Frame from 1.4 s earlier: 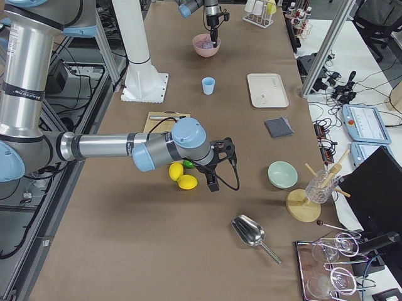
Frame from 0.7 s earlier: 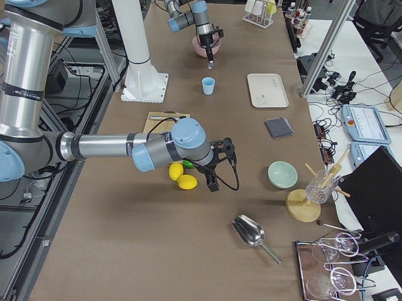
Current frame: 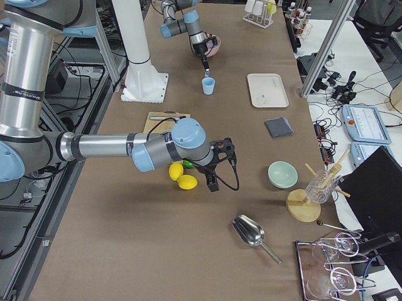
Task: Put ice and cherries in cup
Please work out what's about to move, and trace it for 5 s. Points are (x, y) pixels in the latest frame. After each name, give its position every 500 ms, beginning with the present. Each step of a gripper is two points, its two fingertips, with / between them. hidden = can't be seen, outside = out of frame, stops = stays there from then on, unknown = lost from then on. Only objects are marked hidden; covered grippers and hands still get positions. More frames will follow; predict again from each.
robot's left gripper: (209, 75)/(209, 76) (210, 72)/(211, 75) (210, 58)/(209, 63) (220, 27)/(217, 35) outside/(222, 4) outside outside outside outside stops
robot's right gripper: (212, 165)/(217, 187) (212, 166)/(217, 187) (212, 164)/(216, 185) (215, 152)/(216, 171) (225, 132)/(223, 149) (227, 119)/(226, 134) (227, 126)/(226, 139) (224, 140)/(223, 151) (221, 138)/(219, 147) stops

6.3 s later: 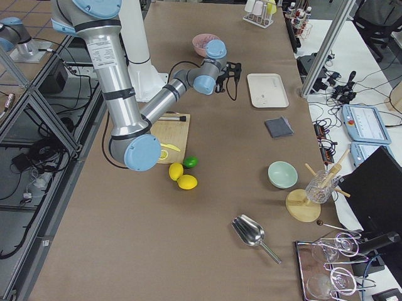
dark red cherries: hidden hidden hidden (210, 74) (209, 80) stops
robot's right gripper: (221, 89)/(221, 90) (215, 69)/(215, 69) (212, 70)/(212, 70) (212, 71)/(212, 71) (213, 66)/(211, 75) (223, 70)/(221, 81) (240, 96)/(241, 109) (236, 144)/(240, 160) (209, 189)/(210, 210) (198, 198)/(197, 221) (200, 197)/(200, 220)

